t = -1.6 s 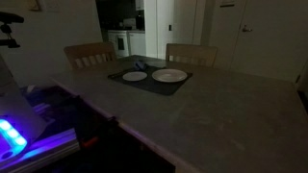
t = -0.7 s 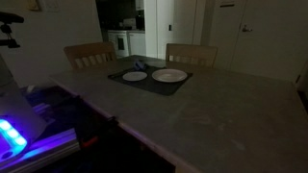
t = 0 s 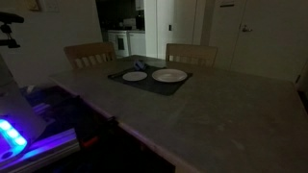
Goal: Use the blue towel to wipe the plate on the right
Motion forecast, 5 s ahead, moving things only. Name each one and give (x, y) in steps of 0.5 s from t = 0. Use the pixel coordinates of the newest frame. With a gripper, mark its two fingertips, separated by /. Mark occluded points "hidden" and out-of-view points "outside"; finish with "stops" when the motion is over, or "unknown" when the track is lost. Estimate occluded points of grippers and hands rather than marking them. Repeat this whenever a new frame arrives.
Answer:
gripper: outside outside outside (177, 5)/(157, 5) (167, 14)/(149, 13) (162, 23)/(146, 21) (160, 28)/(145, 25) (160, 28)/(145, 26) (152, 30)/(137, 28) (146, 36)/(132, 34) (147, 43)/(133, 42)

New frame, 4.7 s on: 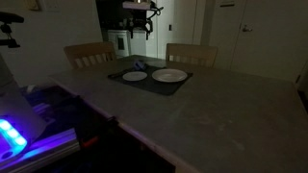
blue towel: (140, 65) (140, 65) (140, 65) (140, 65) (140, 65) (140, 65) (140, 65) (141, 64) (143, 60) (151, 59) (162, 64)
gripper: (147, 40)/(133, 39) (146, 46)/(133, 45) (146, 52)/(133, 51) (146, 53)/(133, 52) (145, 59)/(133, 58) (144, 64)/(132, 63) (146, 65)/(139, 65) (141, 65)/(140, 65) (142, 60)/(141, 60) (152, 59)/(150, 59) (163, 64)/(162, 64)

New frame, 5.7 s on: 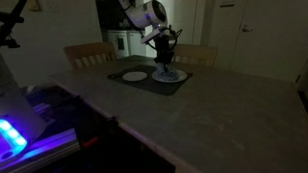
blue towel: (167, 73) (163, 73) (161, 76) (164, 77) (171, 75) (170, 74) (166, 73) (162, 72) (162, 72) (165, 73) (171, 73)
gripper: (166, 72)/(165, 73) (163, 73)/(162, 73) (162, 78)/(160, 78) (165, 80)/(163, 80) (172, 79)/(171, 79) (173, 76)/(172, 76) (166, 74)/(165, 74) (162, 74)/(160, 74) (160, 75)/(159, 74) (166, 76)/(164, 76) (171, 76)/(170, 76)

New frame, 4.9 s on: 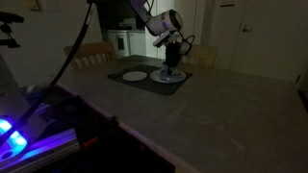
blue towel: (169, 74) (175, 73) (173, 69) (163, 69) (158, 71) (163, 73) (173, 74) (173, 73) (164, 72) (156, 74) (163, 73)
gripper: (169, 76)/(168, 76) (175, 76)/(174, 76) (171, 71)/(170, 71) (164, 70)/(163, 69) (156, 74)/(155, 73) (164, 77)/(162, 76) (174, 76)/(173, 76) (172, 74)/(171, 74) (162, 73)/(161, 73) (155, 77)/(153, 76) (162, 76)/(161, 76)

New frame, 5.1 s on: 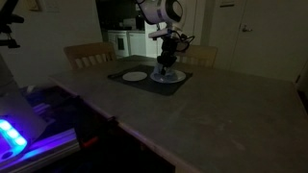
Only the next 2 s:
blue towel: (164, 73) (162, 62) (157, 59) (151, 64) (149, 67)
gripper: (163, 75)/(162, 75) (161, 63)/(160, 63) (156, 58)/(155, 58) (149, 66)/(147, 66) (148, 67)/(146, 67)

